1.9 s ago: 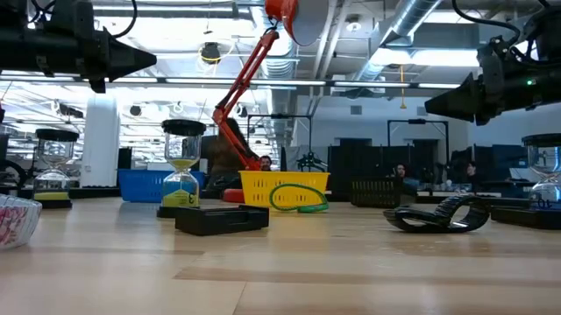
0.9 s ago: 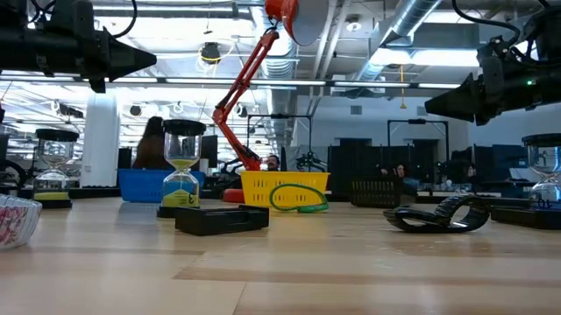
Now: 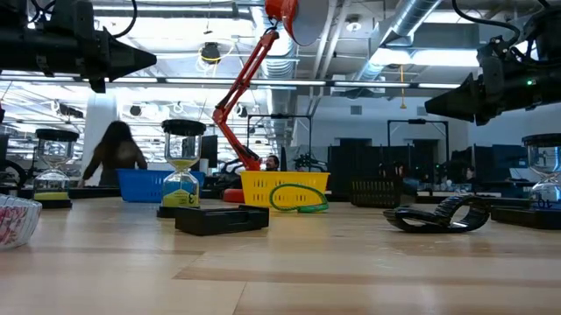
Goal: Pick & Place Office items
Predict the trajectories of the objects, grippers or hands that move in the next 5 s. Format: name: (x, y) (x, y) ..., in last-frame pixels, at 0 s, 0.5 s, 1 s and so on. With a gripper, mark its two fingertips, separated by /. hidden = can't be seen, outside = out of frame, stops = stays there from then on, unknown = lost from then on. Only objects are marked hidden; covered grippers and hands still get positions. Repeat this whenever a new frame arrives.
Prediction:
robot's left gripper: (156, 60)/(156, 59) (156, 60)/(156, 59) (156, 60)/(156, 59) (155, 54)/(155, 54) (155, 53)/(155, 53) (155, 52)/(155, 52) (156, 49)/(156, 48) (171, 37)/(171, 31) (174, 66)/(173, 60) (93, 128)/(92, 125) (56, 154)/(62, 154)
robot's right gripper: (426, 107)/(427, 111) (426, 107)/(427, 111) (426, 107)/(427, 111) (425, 105)/(427, 112) (425, 104)/(427, 110) (425, 97)/(426, 101) (425, 95)/(426, 99) (428, 59)/(430, 64) stops

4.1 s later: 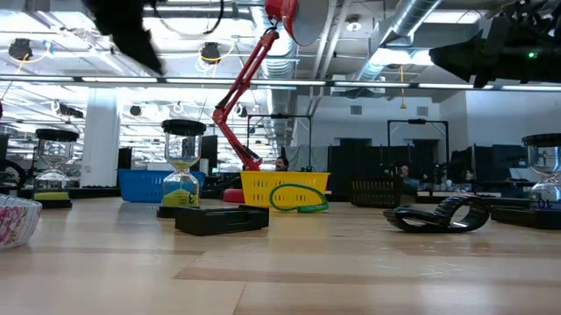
hourglass with yellow sand: (54, 169) (54, 169) (53, 169) (52, 169) (52, 169) (55, 167) (80, 153) (145, 120) (145, 158) (145, 167) (145, 172)
robot's left gripper: (156, 81)/(153, 73) (83, 136)/(85, 134) (56, 154)/(62, 154) (52, 154)/(56, 153) (51, 154)/(55, 153) (52, 154)/(56, 153) (86, 133)/(90, 129) (143, 108)/(152, 107) (142, 144)/(153, 145) (144, 156)/(156, 157) (140, 161)/(153, 162)

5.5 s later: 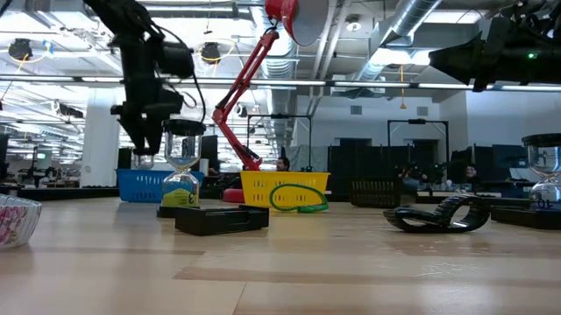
robot's left gripper: (143, 148)/(155, 150) (163, 100)/(172, 94) (193, 65)/(195, 53) (212, 79)/(211, 70) (224, 77)/(223, 68) (233, 61)/(232, 53) stops
robot's right gripper: (428, 57)/(429, 62) (428, 57)/(429, 62) (428, 57)/(429, 62) (427, 59)/(427, 66) (417, 41)/(412, 50) (352, 45)/(348, 53) (296, 157)/(293, 158) (289, 180)/(285, 175) (292, 196)/(290, 192) (296, 197)/(293, 194) (293, 199)/(293, 198)

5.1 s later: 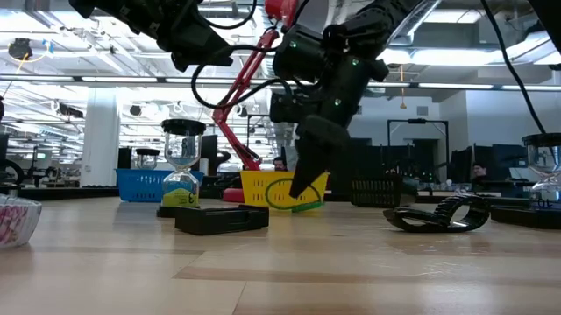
green looped cable: (294, 195) (283, 144) (274, 155) hidden hidden hidden hidden hidden hidden hidden hidden
robot's left gripper: (232, 62)/(232, 54) (232, 62)/(232, 54) (231, 63)/(231, 55) (232, 62)/(232, 54) (232, 62)/(232, 53) (230, 66)/(230, 58) (229, 69)/(229, 61) (230, 68)/(230, 60) (231, 66)/(231, 57) (239, 50)/(238, 42) (240, 47)/(240, 39)
robot's right gripper: (293, 196)/(293, 195) (282, 133)/(283, 132) (267, 153)/(269, 152) (269, 162)/(272, 160) (290, 149)/(292, 145) (355, 108)/(353, 107) (409, 104)/(403, 112) (493, 134)/(498, 142) (559, 154)/outside (501, 167)/(525, 173) (535, 194)/outside

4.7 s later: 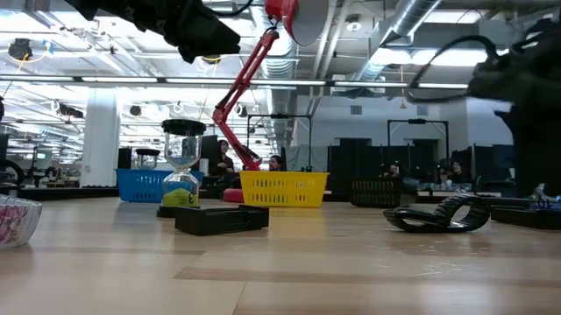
flat black plastic holder: (529, 217) (528, 217) (526, 217) (523, 217) (514, 215) (499, 215) (474, 215) (464, 215) (460, 215) stops
robot's right gripper: (527, 195)/(554, 196) (529, 208)/(559, 210) (515, 207)/(545, 208) (506, 208)/(537, 210) (486, 209)/(527, 210) (483, 212)/(526, 215) (461, 215)/(498, 219) (457, 216)/(492, 219) (441, 215)/(483, 221) (437, 216)/(482, 224) (444, 215)/(483, 222)

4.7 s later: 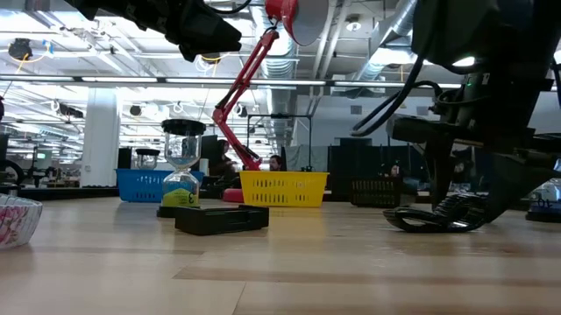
flat black plastic holder: (456, 215) (456, 215) (456, 215) (457, 214) (453, 199) (433, 161) (395, 148) (374, 151) (379, 176) (378, 190) (377, 193)
robot's right gripper: (438, 215)/(484, 224) (449, 216)/(479, 220) (441, 217)/(485, 221) (442, 227)/(482, 228) (442, 219)/(469, 219) (415, 146)/(434, 143) (384, 127)/(392, 124) (390, 159)/(393, 157) (388, 193)/(392, 191) (390, 186)/(395, 184) (389, 131)/(391, 136)

